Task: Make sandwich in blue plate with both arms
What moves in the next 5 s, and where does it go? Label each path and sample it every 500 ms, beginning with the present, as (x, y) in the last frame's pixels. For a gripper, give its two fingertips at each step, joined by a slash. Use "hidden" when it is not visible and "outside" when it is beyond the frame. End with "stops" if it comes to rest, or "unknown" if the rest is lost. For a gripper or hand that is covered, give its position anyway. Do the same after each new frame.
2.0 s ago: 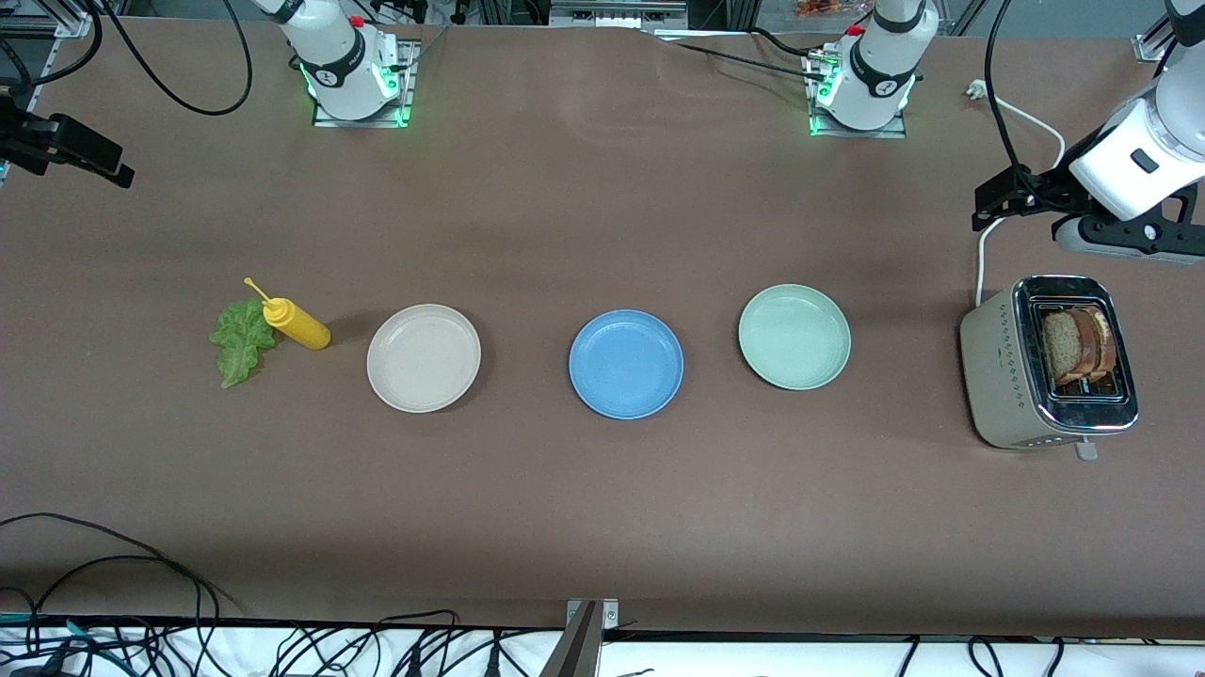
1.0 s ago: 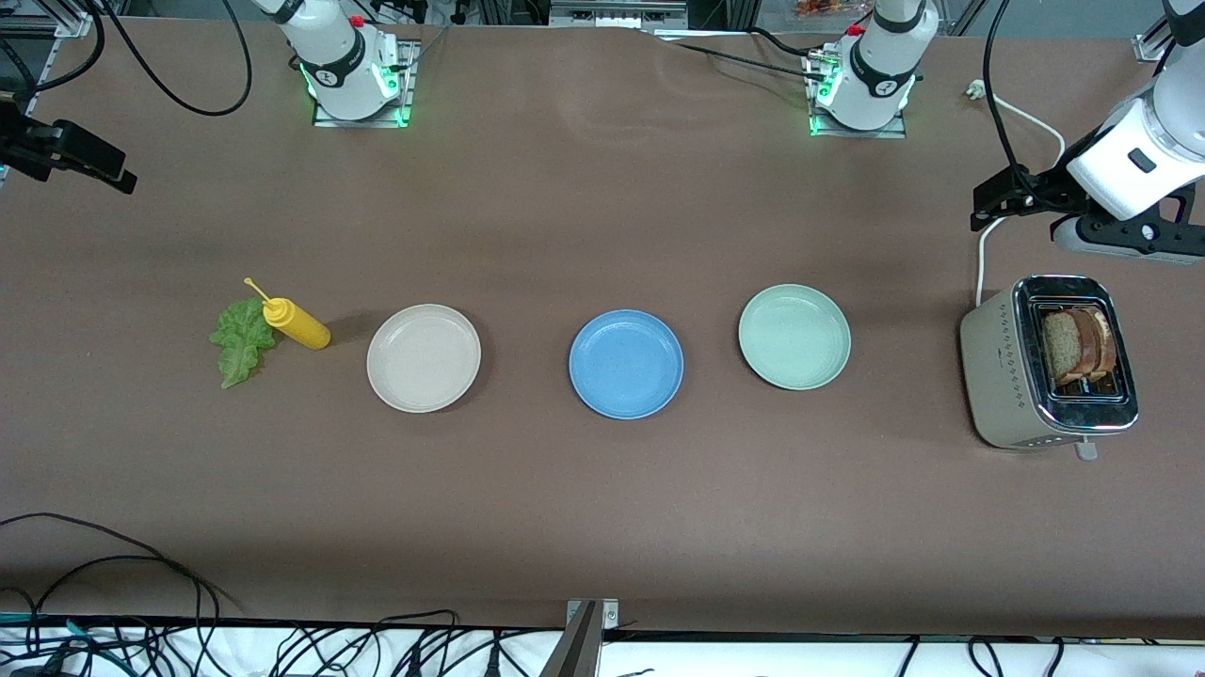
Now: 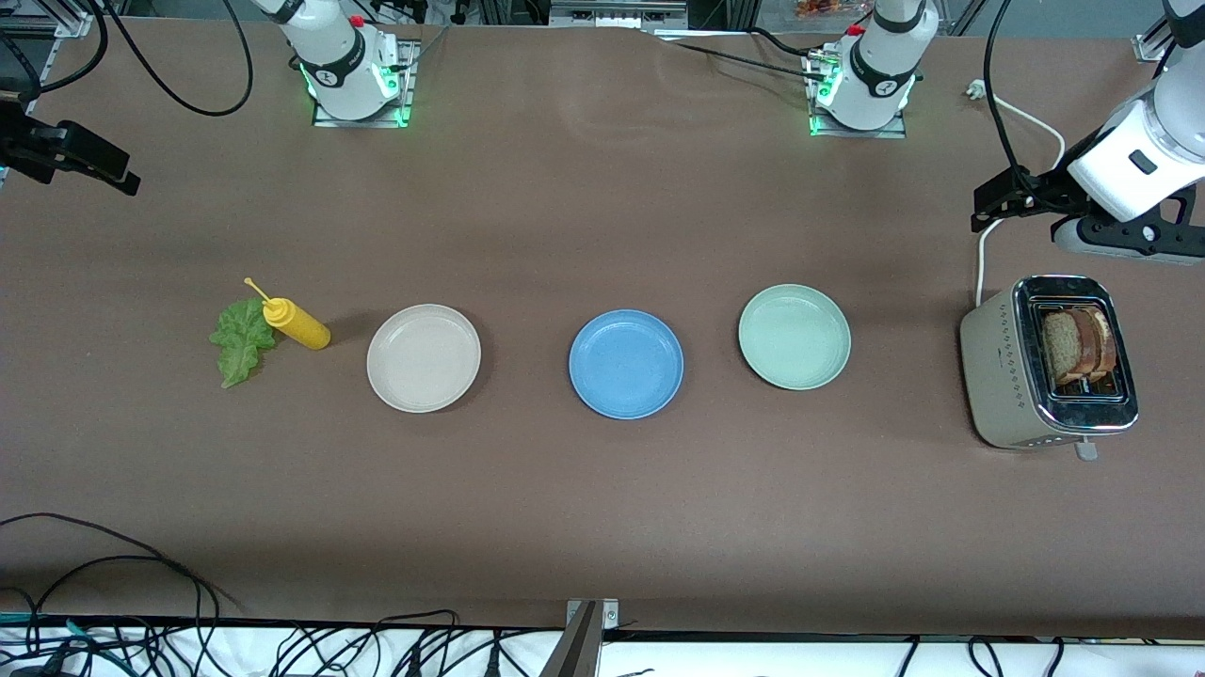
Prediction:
robot's left gripper: (976, 224)/(1049, 233) (978, 226)/(1051, 235) (977, 226)/(1050, 235) (978, 226)/(1051, 235) (978, 226)/(1051, 235) (977, 228)/(1050, 236) (979, 262)/(1049, 269) (988, 317)/(1053, 318) (998, 338)/(1059, 338) (1017, 356)/(1078, 358) (1032, 375)/(1094, 377)

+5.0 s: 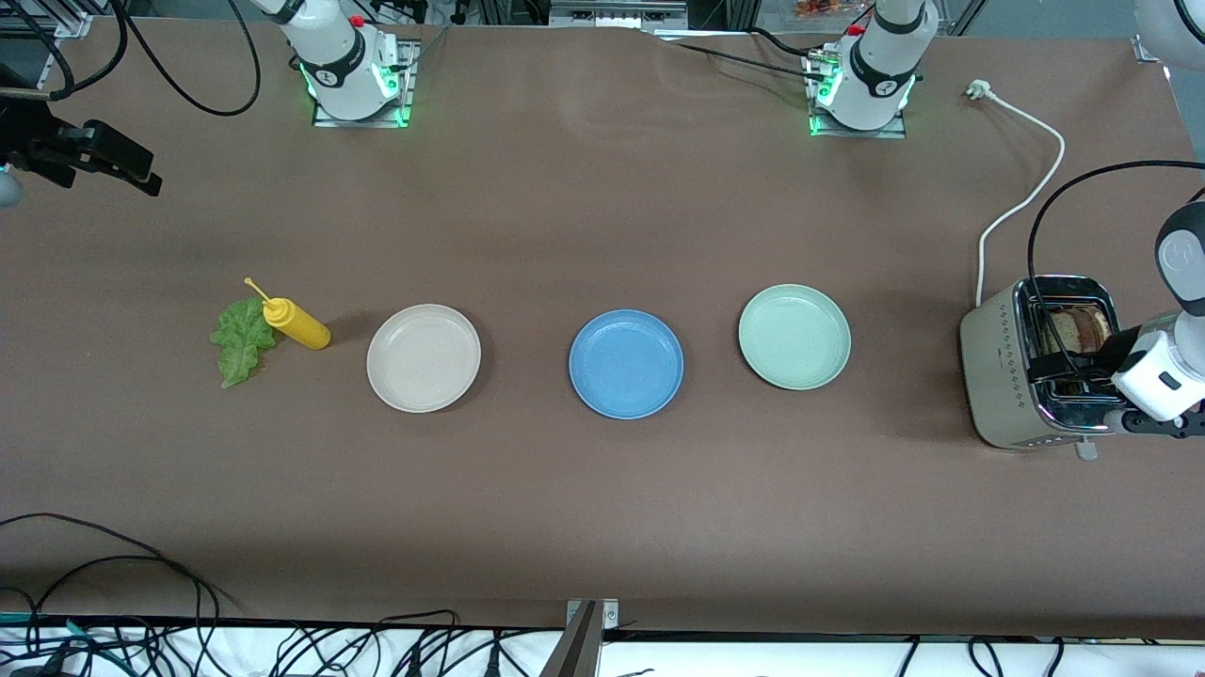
slice of brown bread: (1062, 348) (1062, 348) (1062, 348) (1062, 348) (1062, 348) (1063, 348) (1066, 348) (1068, 348) (1071, 349) (1079, 352) (1088, 355)
robot's left gripper: (1032, 375)/(1094, 378) (1044, 383)/(1104, 387) (1043, 384)/(1092, 387) (1049, 378)/(1093, 380) (1054, 365)/(1097, 367) (1057, 359)/(1091, 362) (1065, 342)/(1090, 344) (1069, 342)/(1086, 343) (1072, 343)/(1078, 344) (1084, 355)/(1090, 356) (1137, 344)/(1143, 344)

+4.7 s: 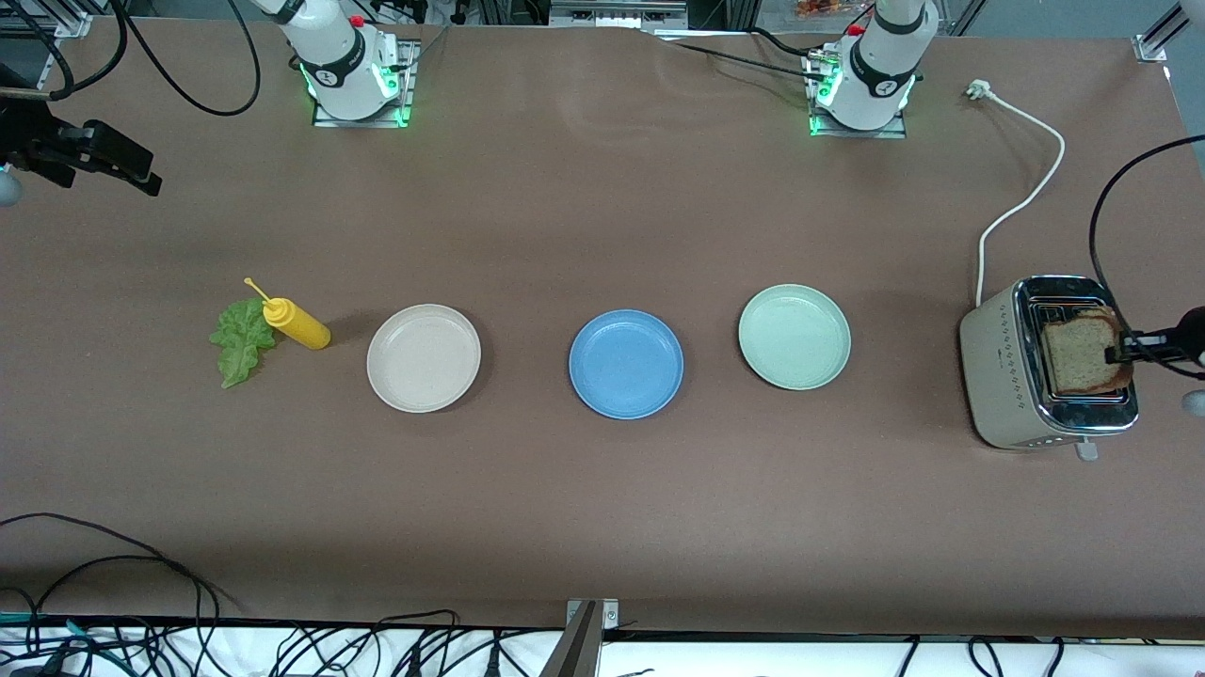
slice of brown bread: (1083, 354) (1094, 356) (1058, 357) (927, 354) (812, 343) (701, 340) (650, 347) (621, 353) (618, 360) stops
robot's left gripper: (1108, 355)/(1114, 356) (1156, 337)/(1163, 338) (1085, 339)/(1091, 340) (934, 333)/(940, 333) (810, 315)/(816, 315) (707, 313)/(713, 313) (653, 319)/(658, 320) (627, 333)/(632, 333) (627, 347)/(632, 347) (624, 351)/(648, 352) (640, 354)/(692, 357)
robot's right gripper: (74, 180)/(154, 188) (74, 180)/(154, 188) (74, 180)/(154, 188) (75, 180)/(155, 188) (75, 180)/(155, 188) (74, 179)/(153, 187) (71, 180)/(151, 188) (50, 180)/(128, 191) (43, 203)/(117, 211) (83, 243)/(150, 248) (83, 263)/(146, 267)

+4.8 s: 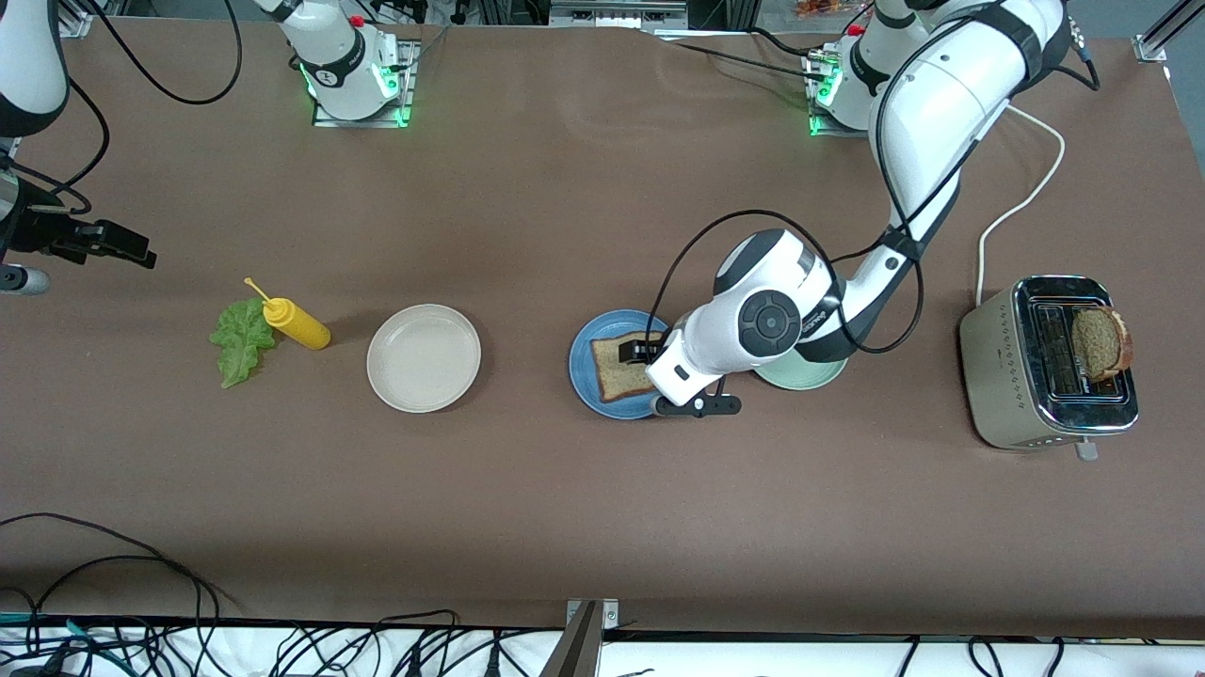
green lettuce leaf: (243, 338) (243, 338) (243, 338) (243, 338) (243, 338) (242, 340) (240, 347) (231, 353) (177, 345) (121, 319) (167, 315)
robot's left gripper: (630, 355)/(677, 356) (664, 344)/(720, 346) (747, 329)/(812, 326) (853, 309)/(926, 311) (929, 290)/(1008, 297) (943, 282)/(1020, 289) (950, 275)/(1028, 287) (998, 271)/(1077, 277) (1005, 251)/(1085, 257) (1001, 240)/(1080, 248) (1010, 237)/(1089, 245)
robot's right gripper: (85, 257)/(149, 262) (110, 281)/(168, 286) (141, 303)/(194, 308) (166, 313)/(217, 318) (186, 312)/(234, 316) (192, 314)/(239, 320) (223, 327)/(241, 331) (209, 338)/(213, 339) (154, 329)/(158, 330) (90, 294)/(95, 295) (156, 289)/(160, 291)

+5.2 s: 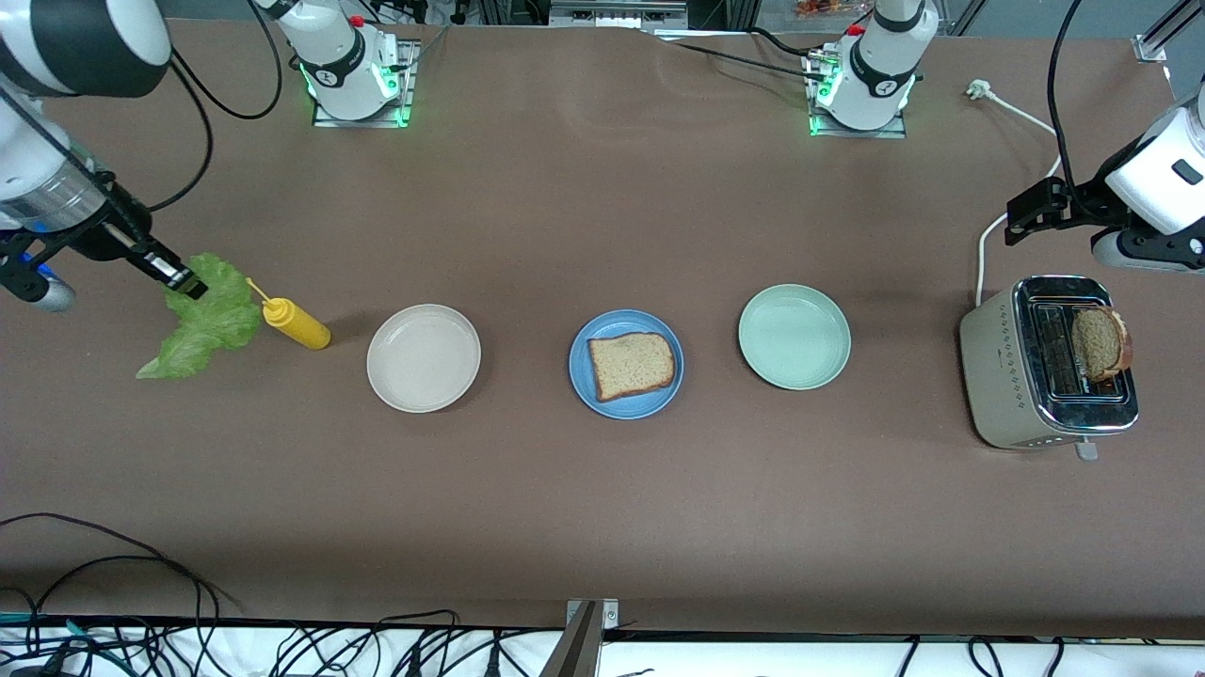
green lettuce leaf: (207, 316) (310, 316) (420, 315) (512, 318) (570, 324) (602, 336) (619, 352) (631, 364) stops
robot's right gripper: (194, 290)/(197, 292) (277, 286)/(280, 289) (424, 291)/(427, 294) (517, 293)/(519, 296) (572, 301)/(573, 304) (617, 300)/(619, 303) (629, 322)/(630, 325) (638, 344)/(639, 347) (632, 347)/(636, 356) (628, 331)/(643, 368) (636, 310)/(655, 352)

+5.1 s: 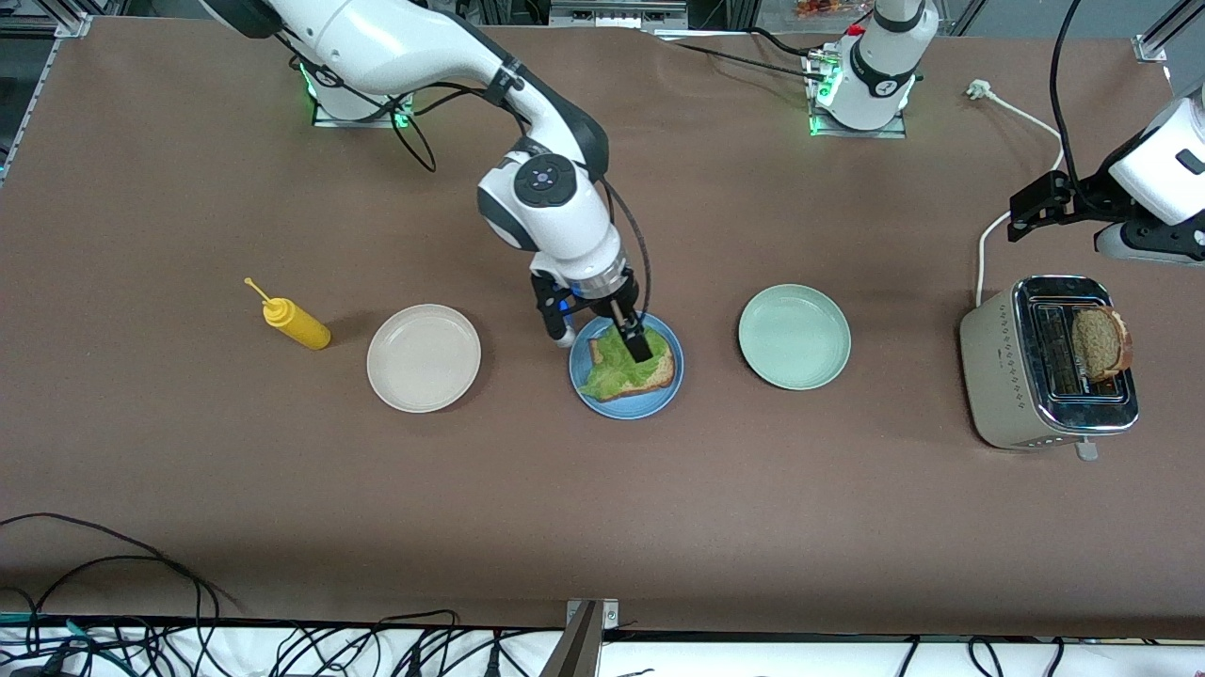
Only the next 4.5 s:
robot's right gripper: (628, 314)/(646, 357) (536, 363)/(542, 415) (430, 397)/(421, 455) (350, 409)/(337, 469) (278, 367)/(279, 424) (246, 318)/(262, 367) (213, 299)/(234, 336) (211, 287)/(222, 316) (234, 277)/(227, 312) (253, 282)/(238, 319)

